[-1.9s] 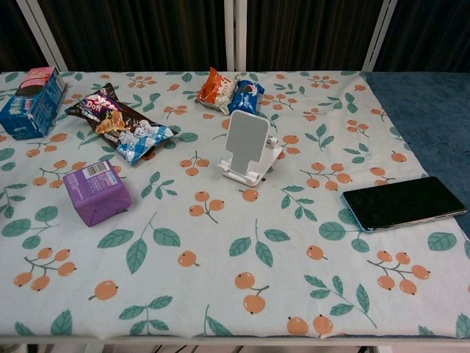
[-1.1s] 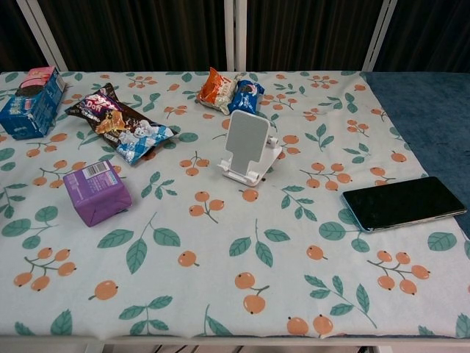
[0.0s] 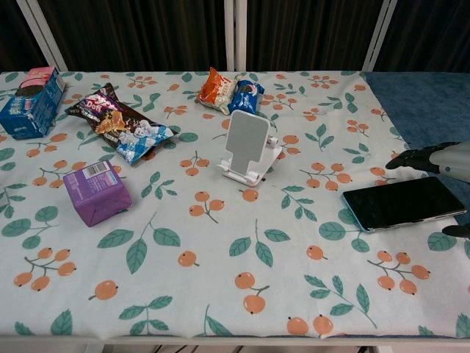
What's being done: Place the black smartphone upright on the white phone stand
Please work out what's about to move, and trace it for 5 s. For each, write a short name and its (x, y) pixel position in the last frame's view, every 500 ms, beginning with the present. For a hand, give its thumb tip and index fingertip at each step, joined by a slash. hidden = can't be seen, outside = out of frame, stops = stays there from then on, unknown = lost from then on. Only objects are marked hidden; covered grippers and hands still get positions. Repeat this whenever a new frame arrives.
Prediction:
black smartphone: (403, 204) (403, 204) (403, 204) (404, 204) (402, 203) (403, 194) (403, 134) (378, 70) (316, 35) (265, 47) (257, 65)
five-fingered robot hand: (443, 231)/(386, 167) (431, 226)/(380, 163) (429, 226)/(382, 173) (428, 225)/(389, 182) (426, 222)/(387, 183) (427, 214)/(389, 174) (429, 156)/(390, 113) (409, 87)/(365, 44) (352, 36)/(301, 3) (298, 38)/(240, 27) (288, 56)/(230, 45)

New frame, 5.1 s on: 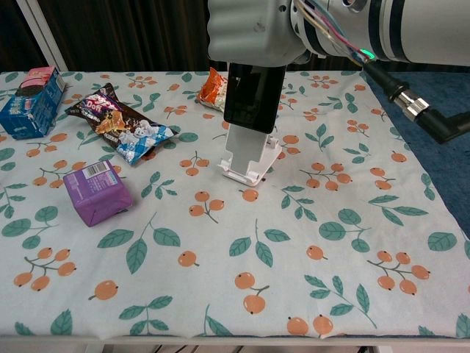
black smartphone: (258, 68) (251, 82) (254, 92) (256, 105) (255, 113) (252, 116) (249, 116) (248, 118) (249, 118) stops
five-fingered robot hand: (288, 60)/(231, 49) (279, 73)/(224, 57) (281, 80)/(230, 65) (283, 92)/(234, 75) (282, 99)/(235, 82) (279, 102)/(232, 84) (276, 103)/(229, 85) (275, 106)/(228, 88) (276, 105)/(230, 87) (277, 106)/(232, 88) (279, 107)/(233, 89)

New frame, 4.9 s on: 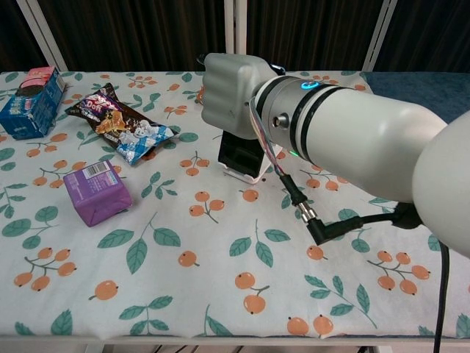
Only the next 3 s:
five-fingered robot hand: (278, 107)/(233, 89) (281, 107)/(234, 88) (287, 108)/(226, 83) (285, 102)/(214, 74) outside outside outside

